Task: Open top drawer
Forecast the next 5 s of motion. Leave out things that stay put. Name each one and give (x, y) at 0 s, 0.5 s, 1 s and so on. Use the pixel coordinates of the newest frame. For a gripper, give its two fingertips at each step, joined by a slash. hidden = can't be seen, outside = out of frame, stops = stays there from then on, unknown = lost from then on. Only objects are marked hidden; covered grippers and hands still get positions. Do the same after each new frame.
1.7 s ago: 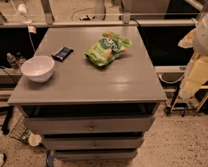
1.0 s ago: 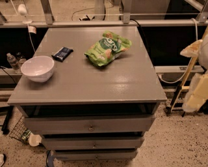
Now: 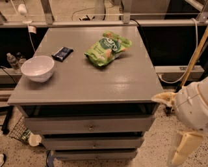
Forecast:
robot gripper: (152, 99)/(172, 166) (145, 109)/(165, 166) (135, 113)/(151, 166) (130, 112)/(138, 166) (129, 110)/(130, 162) (129, 109)/(126, 158) (127, 110)/(123, 155) (125, 110)/(119, 152) (123, 108)/(116, 148) (121, 109)/(114, 141) (120, 113)/(115, 137)

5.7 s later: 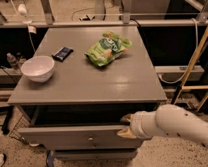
grey wooden drawer: (89, 126) (89, 128) (89, 129) (89, 130) (88, 131) (88, 133) (88, 135) (88, 136) (88, 138) (88, 139) (87, 141)
robot gripper: (121, 120)/(118, 133) (122, 124)/(120, 137) (123, 126)/(121, 140) (122, 129)/(121, 142) (122, 130)/(121, 144) (123, 135)/(122, 149) (124, 139)/(123, 154) (125, 143)/(125, 158) (127, 147)/(126, 163) (129, 152)/(129, 166) (130, 157)/(130, 166)

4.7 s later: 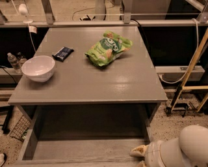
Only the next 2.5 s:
robot gripper: (130, 154)/(130, 166) (131, 158)/(131, 166) (131, 159)/(132, 166) (133, 155)/(134, 166) (137, 143)/(137, 166) (139, 136)/(139, 166)

